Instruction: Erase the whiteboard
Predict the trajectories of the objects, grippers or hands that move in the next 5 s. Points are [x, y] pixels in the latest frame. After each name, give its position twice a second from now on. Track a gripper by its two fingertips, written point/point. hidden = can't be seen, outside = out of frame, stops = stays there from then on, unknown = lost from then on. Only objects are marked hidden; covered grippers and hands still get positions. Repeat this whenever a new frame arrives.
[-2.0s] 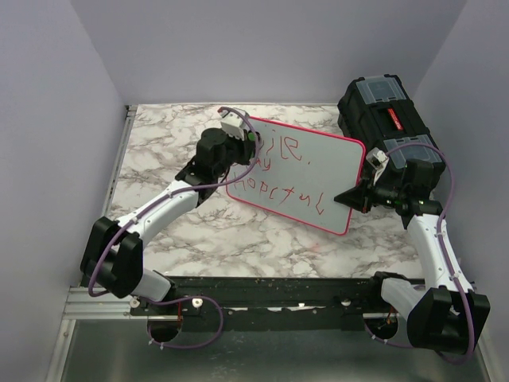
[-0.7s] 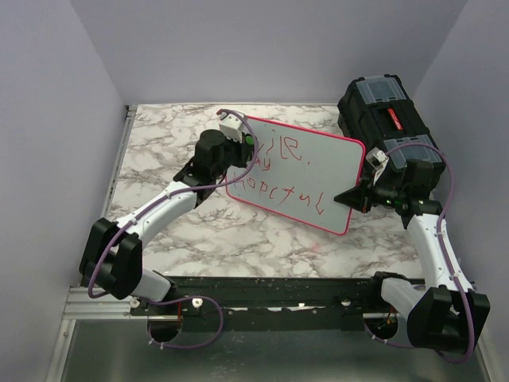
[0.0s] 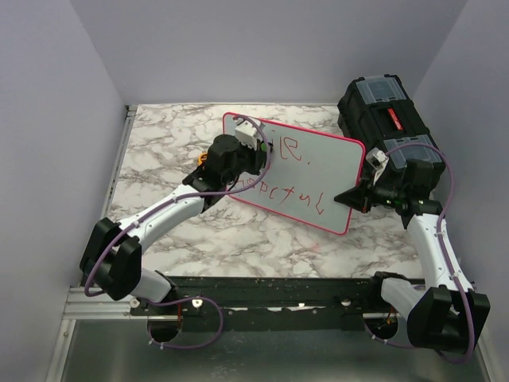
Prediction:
green and black eraser: [266, 146] [252, 140] [259, 143] [246, 137] [256, 142] [261, 146] [260, 148] [257, 147] [243, 142] [255, 148] [254, 148]
robot's left gripper: [265, 152]/[266, 152] [245, 141]/[246, 141] [260, 148]/[260, 148] [255, 146]/[255, 146] [246, 141]/[247, 142] [263, 153]/[263, 153] [240, 145]/[241, 145] [261, 154]/[261, 155] [246, 148]/[247, 149] [255, 153]/[256, 153] [257, 154]/[257, 154]

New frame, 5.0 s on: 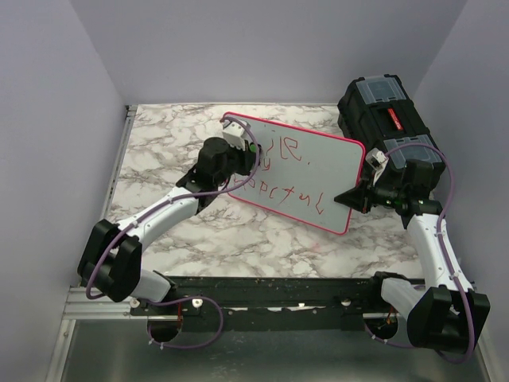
green and black eraser: [254, 148] [240, 142] [250, 147] [240, 143] [240, 144] [249, 150] [250, 151] [259, 158] [254, 151] [252, 149] [250, 146]
robot's left gripper: [256, 153]/[257, 154] [244, 148]/[245, 148] [260, 157]/[261, 157] [243, 148]/[243, 149] [256, 156]/[257, 156] [250, 155]/[251, 156] [250, 157]/[251, 157] [259, 163]/[260, 163] [242, 151]/[243, 151] [264, 160]/[265, 161] [241, 148]/[241, 148]

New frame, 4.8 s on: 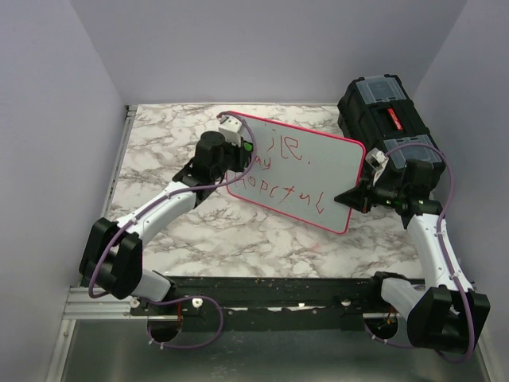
green and black eraser: [247, 146] [253, 144] [259, 147] [259, 152] [253, 147] [263, 152] [259, 149] [258, 148] [261, 149] [268, 149] [258, 144]
robot's left gripper: [248, 152]/[249, 152] [265, 153]/[265, 153] [246, 151]/[246, 151] [270, 162]/[270, 163] [254, 153]/[255, 153] [261, 157]/[262, 157] [270, 160]/[270, 161] [257, 153]/[258, 153] [259, 153]/[260, 154] [270, 154]/[271, 155] [254, 147]/[254, 147]

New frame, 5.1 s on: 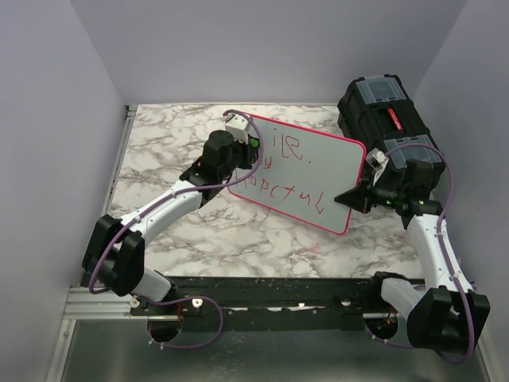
green and black eraser: [254, 142] [269, 149] [260, 143] [268, 146] [266, 144] [258, 138] [274, 144] [255, 134] [274, 142] [257, 131] [270, 131]
robot's left gripper: [255, 148]/[256, 148] [269, 154]/[269, 154] [261, 149]/[261, 149] [263, 147]/[263, 148] [266, 149]/[267, 149] [259, 145]/[259, 145] [274, 149]/[275, 149] [256, 140]/[257, 140] [274, 148]/[275, 148] [259, 138]/[259, 138] [271, 136]/[271, 136]

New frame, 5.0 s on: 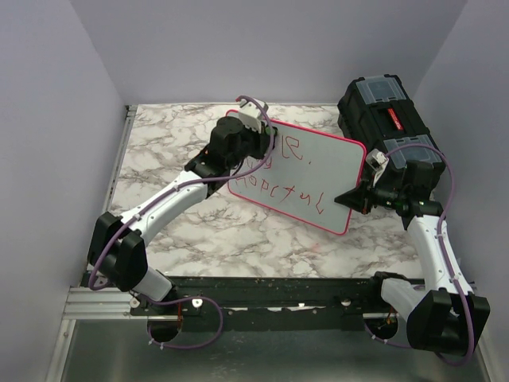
green and black eraser: [270, 131] [275, 133] [277, 134] [277, 135] [276, 136] [276, 137] [277, 139] [278, 141] [278, 139] stops
robot's left gripper: [270, 136]/[270, 136] [273, 138]/[274, 138] [270, 135]/[270, 135] [276, 139]/[277, 140] [272, 139]/[273, 139] [275, 142]/[275, 142] [275, 149]/[275, 149] [277, 140]/[278, 141] [273, 150]/[274, 150] [274, 142]/[275, 142] [271, 144]/[272, 144]

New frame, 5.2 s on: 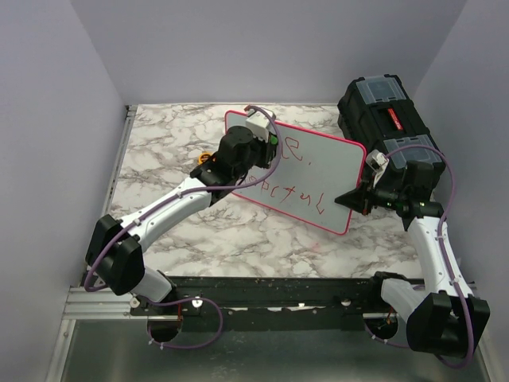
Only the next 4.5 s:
green and black eraser: [273, 139] [274, 143] [274, 143] [279, 148] [278, 149] [268, 144] [265, 143] [266, 143] [273, 147] [271, 146]
robot's left gripper: [273, 145]/[274, 146] [274, 148]/[274, 148] [282, 155]/[283, 155] [265, 146]/[266, 146] [277, 153]/[278, 154] [274, 154]/[275, 154] [266, 149]/[266, 149] [271, 152]/[272, 152] [281, 159]/[281, 159] [270, 151]/[271, 152]

